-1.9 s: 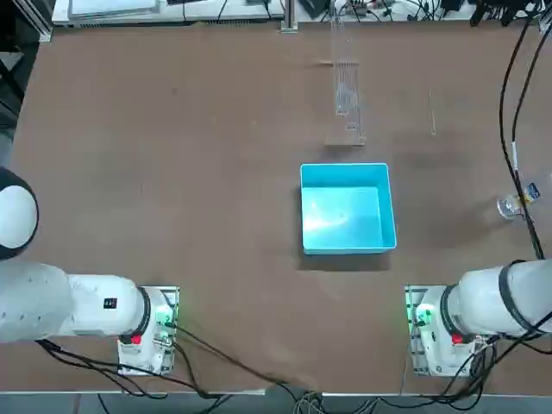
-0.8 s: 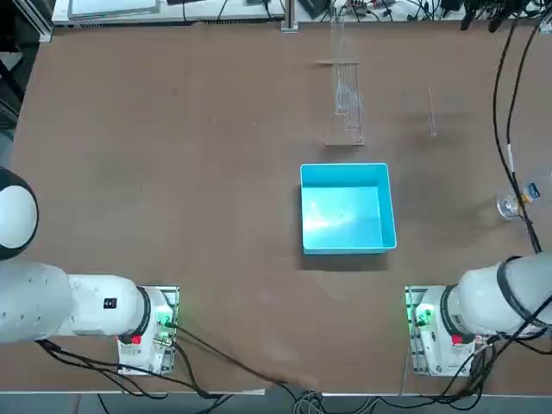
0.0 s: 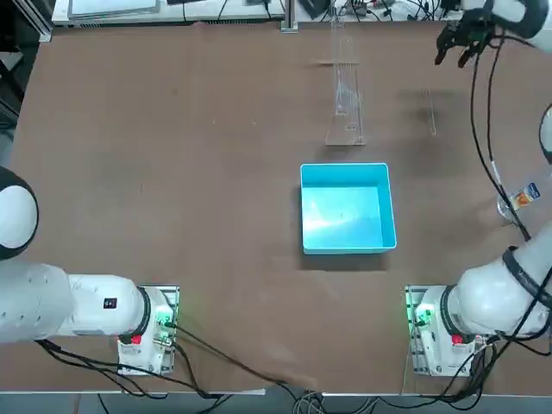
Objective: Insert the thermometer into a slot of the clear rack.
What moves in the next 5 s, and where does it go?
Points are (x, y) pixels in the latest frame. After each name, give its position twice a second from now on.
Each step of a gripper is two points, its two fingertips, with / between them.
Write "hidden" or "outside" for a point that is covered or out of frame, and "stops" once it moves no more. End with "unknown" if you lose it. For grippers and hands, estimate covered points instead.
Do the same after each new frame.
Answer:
thin glass thermometer: (432, 113) (432, 113) (432, 113) (432, 113) (432, 113) (432, 113) (432, 111) (431, 109) (431, 107) (427, 91) (422, 72)
right gripper: (436, 64)/(461, 66) (426, 83)/(448, 85) (424, 95)/(445, 98) (424, 102)/(444, 105) (423, 106)/(441, 109) (421, 110)/(438, 112) (422, 110)/(436, 111) (424, 107)/(435, 109) (426, 105)/(433, 107) (421, 88)/(429, 89) (415, 66)/(423, 66)

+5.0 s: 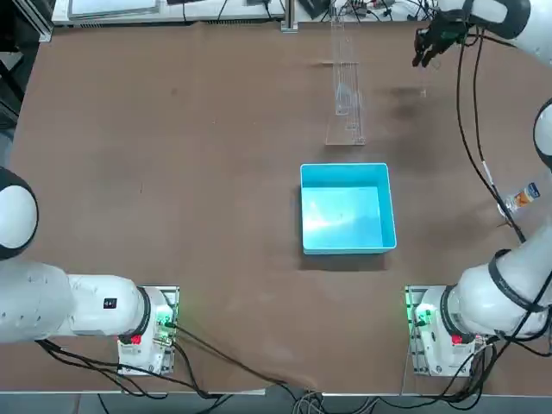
thin glass thermometer: (422, 72) (406, 66) (389, 67) (373, 71) (364, 76) (360, 80) (358, 83) (356, 85) (355, 87) stops
right gripper: (415, 66)/(423, 66) (398, 60)/(408, 62) (382, 61)/(391, 63) (368, 65)/(376, 66) (359, 69)/(368, 71) (355, 72)/(364, 74) (353, 74)/(362, 77) (351, 77)/(360, 79) stops

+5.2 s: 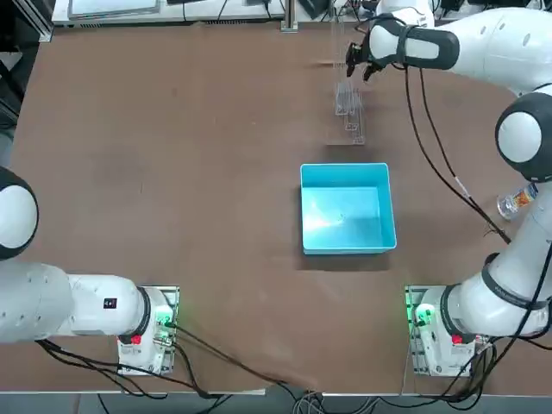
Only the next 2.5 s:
right gripper: (348, 77)/(366, 80) (363, 62)/(385, 66) (384, 49)/(408, 53) (415, 39)/(442, 39) (443, 33)/(472, 30) (466, 29)/(496, 25)

